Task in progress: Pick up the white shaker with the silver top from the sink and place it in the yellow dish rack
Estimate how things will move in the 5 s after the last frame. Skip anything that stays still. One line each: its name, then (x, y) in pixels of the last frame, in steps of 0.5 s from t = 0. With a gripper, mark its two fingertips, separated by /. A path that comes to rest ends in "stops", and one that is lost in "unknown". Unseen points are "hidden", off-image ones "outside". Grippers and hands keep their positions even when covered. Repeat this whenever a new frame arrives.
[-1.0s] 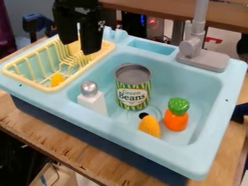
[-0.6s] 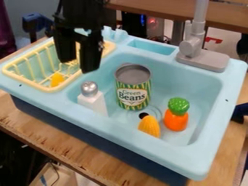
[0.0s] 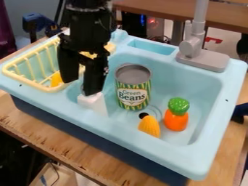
white shaker with silver top: (93, 106) (97, 108) (97, 83) (72, 38) (53, 33) (53, 30) (56, 28) (64, 30) (68, 35) (66, 42) (67, 45)
black robot gripper: (71, 80)/(92, 94) (85, 92)/(103, 102) (86, 68)/(104, 77) (61, 23)/(78, 30) (45, 19)/(60, 26) (47, 17)/(61, 23) (51, 15)/(65, 22) (59, 17)/(73, 23) (63, 23)/(77, 29) (58, 28)/(74, 35) (50, 18)/(71, 25)

